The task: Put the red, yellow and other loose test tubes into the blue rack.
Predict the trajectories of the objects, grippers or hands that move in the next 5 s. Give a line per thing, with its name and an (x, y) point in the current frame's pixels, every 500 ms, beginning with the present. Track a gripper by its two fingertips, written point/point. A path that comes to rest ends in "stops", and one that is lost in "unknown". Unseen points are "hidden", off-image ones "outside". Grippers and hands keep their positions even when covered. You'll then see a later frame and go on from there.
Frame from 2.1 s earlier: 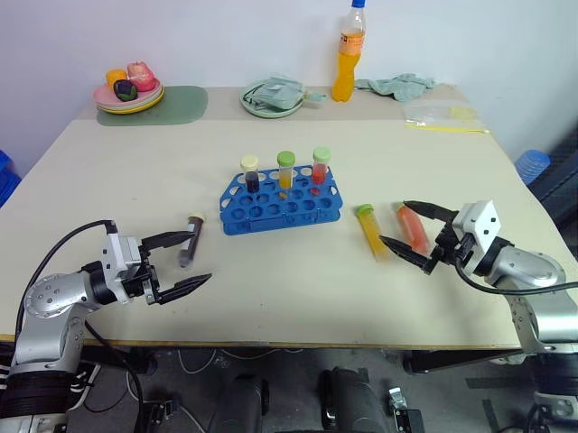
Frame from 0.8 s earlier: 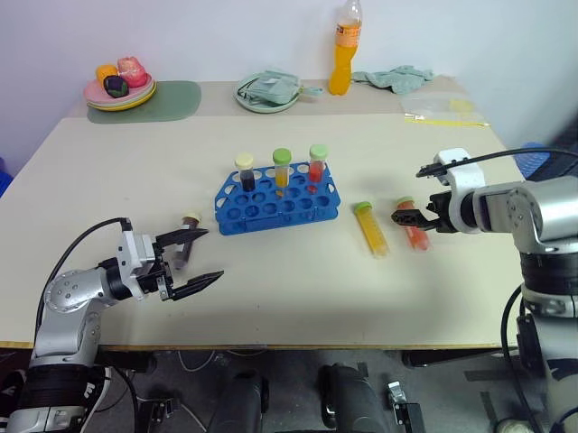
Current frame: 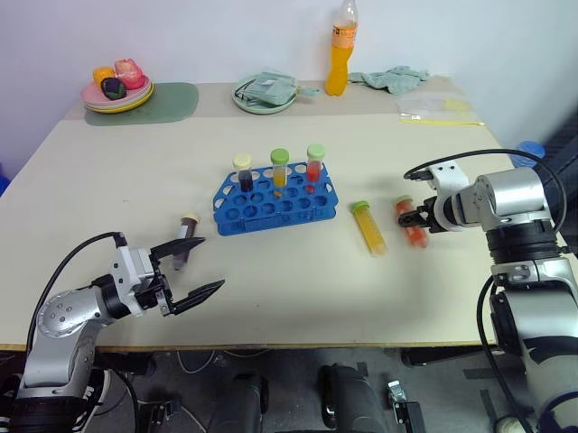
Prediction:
red test tube: (411, 222) (389, 225) (376, 230) (376, 232) (374, 232) (391, 230) (395, 222) (375, 192) (345, 157) (316, 174) (311, 176)
yellow test tube: (369, 228) (370, 228) (354, 231) (356, 232) (353, 232) (355, 232) (354, 232) (352, 232) (350, 231) stops
left gripper: (206, 239)/(225, 281) (204, 238)/(223, 280) (202, 231)/(221, 273) (201, 239)/(221, 281) (201, 242)/(221, 282) (201, 241)/(220, 282) (201, 242)/(220, 282) (196, 239)/(217, 280) (187, 231)/(210, 272) stops
right gripper: (398, 221)/(415, 212) (374, 196)/(383, 194) (389, 212)/(402, 206) (366, 226)/(396, 215) (361, 231)/(391, 217) (375, 227)/(400, 217) (379, 217)/(397, 210) (361, 185)/(379, 180) (333, 147)/(357, 144) (306, 164)/(325, 159) (301, 166)/(320, 161)

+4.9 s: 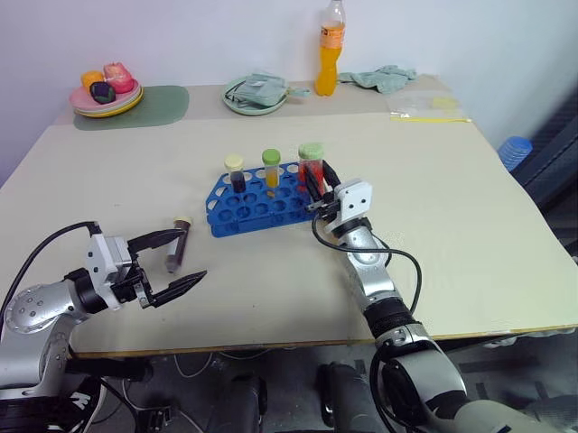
red test tube: (313, 175) (312, 183) (313, 191) stops
yellow test tube: (346, 232) hidden hidden (344, 231) (347, 232) (347, 231) (347, 232) (354, 224) (370, 205) (363, 183) (306, 175)
left gripper: (185, 231)/(207, 271) (186, 231)/(208, 271) (184, 232)/(207, 272) (187, 233)/(210, 273) (193, 232)/(215, 273) (194, 234)/(217, 275) (194, 237)/(218, 277) (195, 238)/(219, 277) (196, 237)/(221, 277) (197, 233)/(222, 272) (192, 227)/(217, 267)
right gripper: (304, 166)/(322, 160) (296, 171)/(321, 161) (289, 177)/(323, 161) (318, 204)/(350, 183) (329, 215)/(361, 203) (333, 225)/(364, 215) (334, 232)/(362, 218) (338, 223)/(361, 211) (357, 204)/(374, 196) (352, 184)/(365, 179) (294, 178)/(311, 170)

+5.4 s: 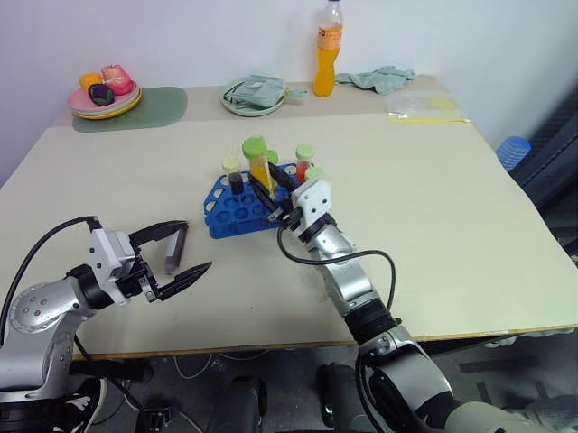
red test tube: (312, 191) (312, 191) (313, 191) (315, 190) (316, 190) (316, 190) (318, 190) (318, 190) (323, 190) (329, 191) (328, 191)
yellow test tube: (260, 168) (265, 182) (273, 188) (280, 197) (280, 197) (280, 197) (282, 197) (281, 197) (287, 197) (292, 197) (292, 197)
dark brown test tube: (176, 246) (176, 246) (176, 246) (177, 245) (178, 245) (178, 244) (180, 243) (177, 243) (162, 202) (196, 173) (227, 179)
left gripper: (188, 223)/(212, 262) (184, 226)/(209, 265) (183, 226)/(209, 266) (177, 225)/(204, 262) (147, 215)/(179, 244) (117, 206)/(154, 226) (175, 230)/(182, 237) (180, 231)/(186, 240) (165, 195)/(172, 198) (190, 163)/(206, 169) (219, 169)/(237, 175)
right gripper: (247, 172)/(268, 162) (255, 184)/(272, 172) (260, 190)/(280, 179) (263, 204)/(292, 189) (279, 218)/(304, 190) (294, 232)/(315, 192) (296, 261)/(303, 212) (295, 266)/(303, 217) (296, 271)/(305, 223) (300, 272)/(311, 226) (304, 266)/(316, 221)

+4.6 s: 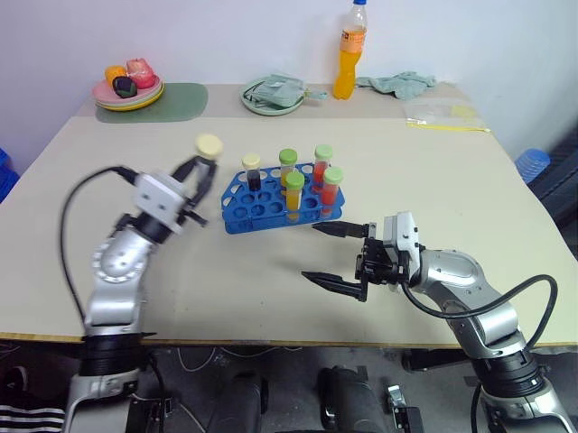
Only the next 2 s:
dark brown test tube: (205, 169) (233, 182) (256, 193) (250, 203) (248, 203)
left gripper: (198, 157)/(216, 164) (224, 172)/(242, 178) (246, 184)/(265, 190) (225, 180)/(261, 200) (191, 223)/(211, 262)
right gripper: (301, 272)/(312, 226) (304, 265)/(317, 220) (307, 258)/(321, 215) (308, 256)/(322, 212) (357, 259)/(373, 219)

